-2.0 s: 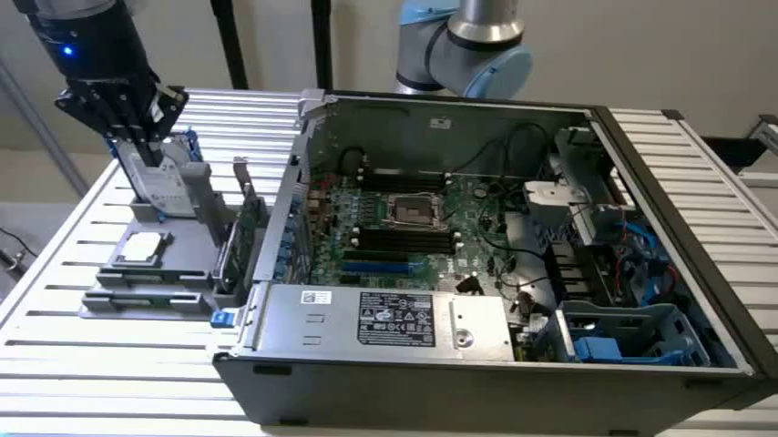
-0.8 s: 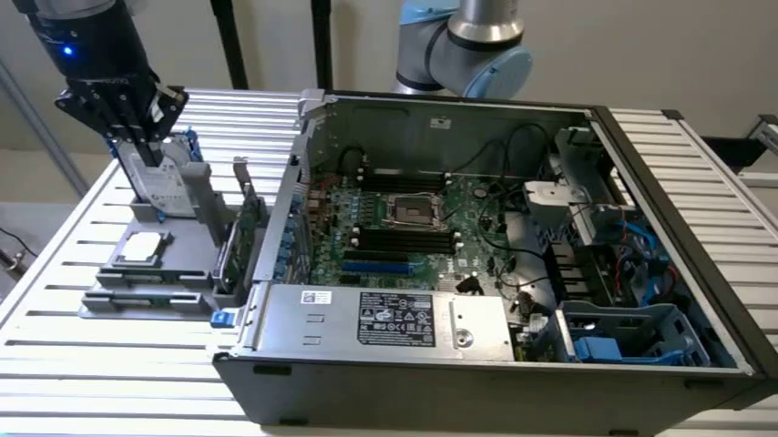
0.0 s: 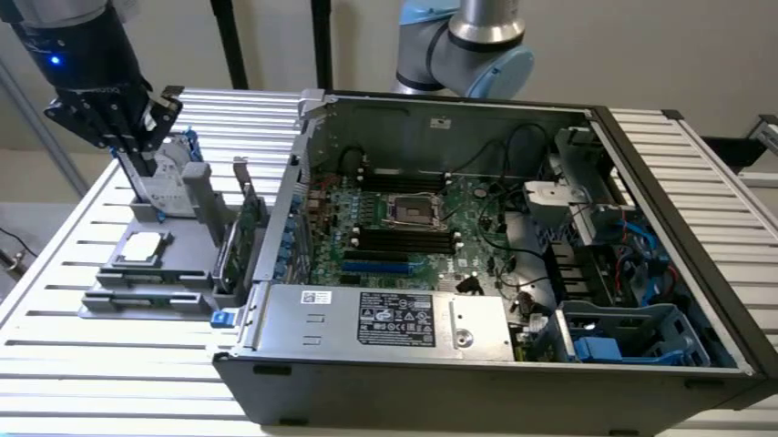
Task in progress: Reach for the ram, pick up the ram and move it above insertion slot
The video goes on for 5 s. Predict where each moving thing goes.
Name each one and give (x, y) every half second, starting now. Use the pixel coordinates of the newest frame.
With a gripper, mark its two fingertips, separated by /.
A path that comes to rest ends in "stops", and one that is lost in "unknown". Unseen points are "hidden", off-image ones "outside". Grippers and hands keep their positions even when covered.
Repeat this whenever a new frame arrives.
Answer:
gripper: (151, 173)/(150, 173) (143, 186)/(142, 186) (132, 200)/(131, 200) (121, 215)/(120, 215) (118, 219)/(117, 219) stops

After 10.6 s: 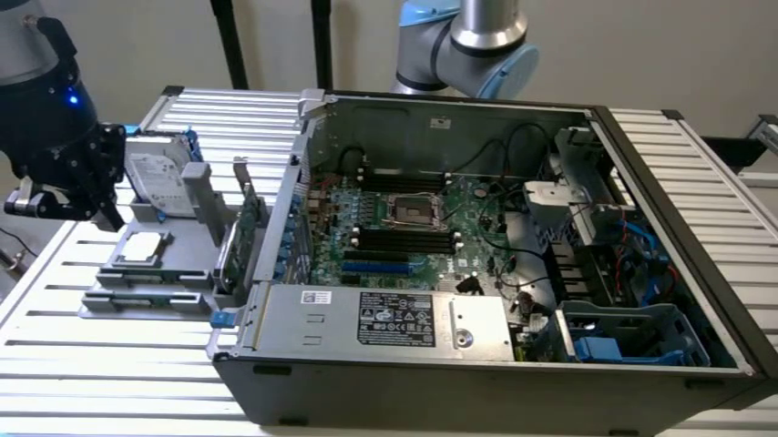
gripper: (114, 230)/(114, 230) (117, 227)/(113, 232) (120, 224)/(110, 239) (123, 230)/(113, 244) (126, 235)/(117, 250) (130, 241)/(121, 255) (133, 246)/(124, 261) (136, 251)/(127, 266) (138, 258)/(129, 273) (139, 266)/(131, 280) (141, 272)/(133, 287)

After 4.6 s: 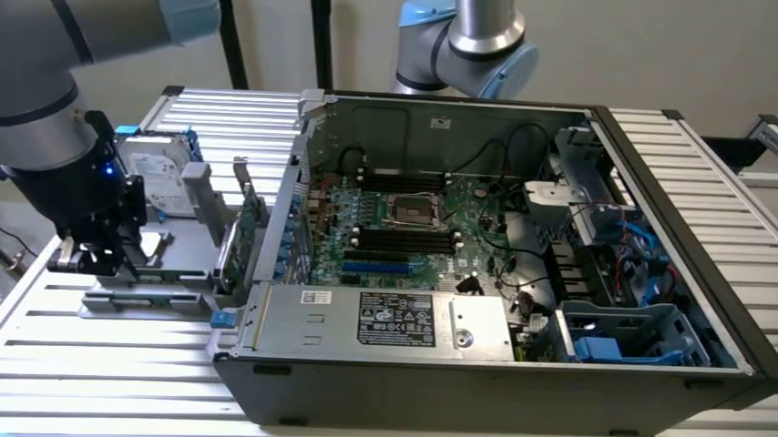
gripper: (140, 267)/(132, 282) (142, 274)/(134, 289) (144, 280)/(136, 295) (146, 284)/(139, 299) (149, 288)/(141, 303) (150, 290)/(143, 305) (152, 291)/(145, 306) stops

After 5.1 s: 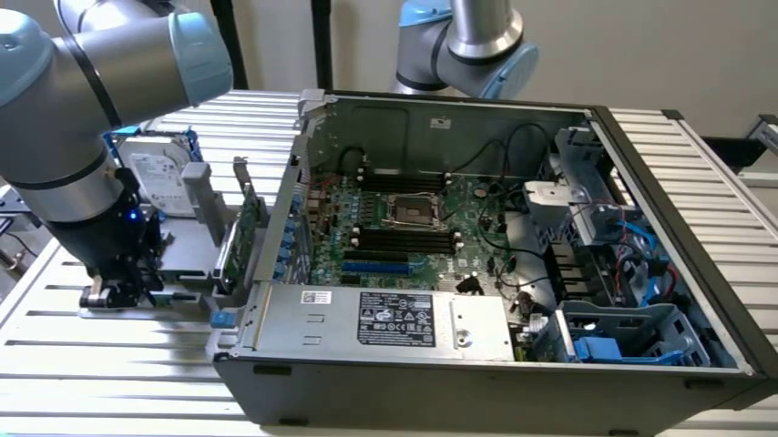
green RAM stick: (146, 301) (146, 301) (146, 300) (146, 300) (146, 300) (145, 298) (145, 297) (141, 291) (136, 284) (128, 276) (123, 268)
gripper: (155, 295)/(149, 309) (155, 295)/(149, 310) (153, 300)/(151, 304) (153, 301)/(152, 303) (153, 301)/(152, 303) (153, 301)/(152, 303) (151, 299)/(150, 301) (149, 295)/(148, 297) (145, 289)/(144, 292) (139, 280)/(138, 283) (134, 271)/(133, 274)

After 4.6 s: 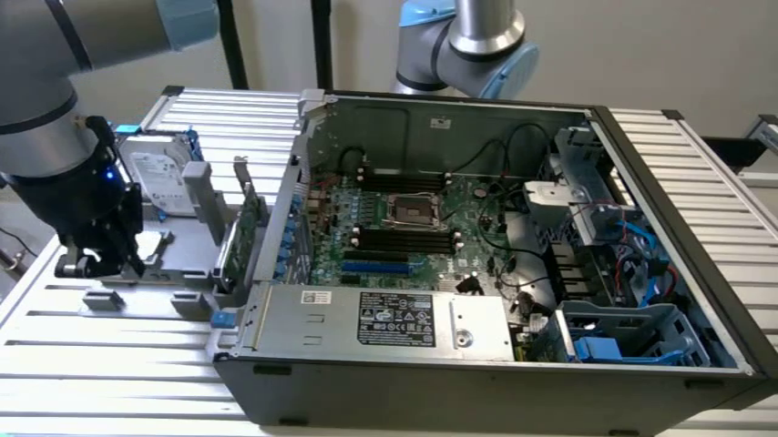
green RAM stick: (126, 274) (123, 267) (122, 261) (122, 252) (123, 239) (124, 226) (129, 215) (143, 205) (157, 195) (180, 190) (203, 185)
gripper: (137, 278)/(136, 281) (133, 270)/(132, 272) (132, 263)/(131, 266) (132, 253)/(131, 256) (134, 241)/(132, 244) (136, 229)/(135, 231) (141, 216)/(140, 218) (154, 205)/(152, 207) (173, 196)/(172, 199) (195, 188)/(194, 191) (218, 182)/(217, 185)

